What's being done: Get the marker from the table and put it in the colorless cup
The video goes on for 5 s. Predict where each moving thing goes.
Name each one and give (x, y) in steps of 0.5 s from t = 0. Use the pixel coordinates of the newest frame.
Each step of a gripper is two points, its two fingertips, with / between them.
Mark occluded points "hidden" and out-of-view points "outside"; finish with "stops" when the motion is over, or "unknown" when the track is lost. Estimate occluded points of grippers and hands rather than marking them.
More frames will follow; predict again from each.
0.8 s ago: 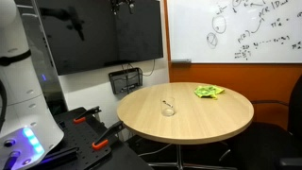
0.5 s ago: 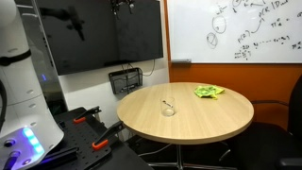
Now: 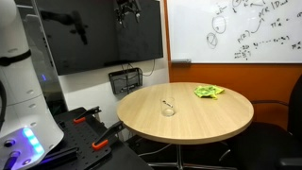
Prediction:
black and white marker: (168, 104) (168, 104) (168, 104) (168, 104) (168, 104) (168, 104) (168, 104) (168, 104) (168, 104) (167, 102) (167, 96)
gripper: (138, 22)/(126, 27) (151, 55)/(138, 59) (156, 70)/(143, 73) (155, 72)/(143, 75) (160, 89)/(149, 91) (163, 95)/(153, 97) (168, 99)/(161, 100) (167, 100)/(161, 101) (167, 101)/(162, 102) (166, 101)/(164, 102) (163, 92)/(161, 92)

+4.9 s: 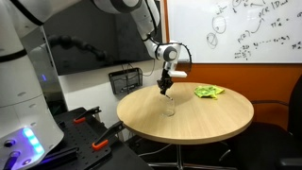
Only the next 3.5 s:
black and white marker: (167, 96) (167, 94) (164, 92) (160, 91) (162, 96) (166, 104) stops
gripper: (164, 93)/(162, 94) (161, 90)/(160, 90) (154, 86)/(154, 85) (153, 86)/(153, 86) (156, 91)/(156, 91) (160, 90)/(158, 89) (165, 84)/(160, 83) (165, 79)/(157, 79)

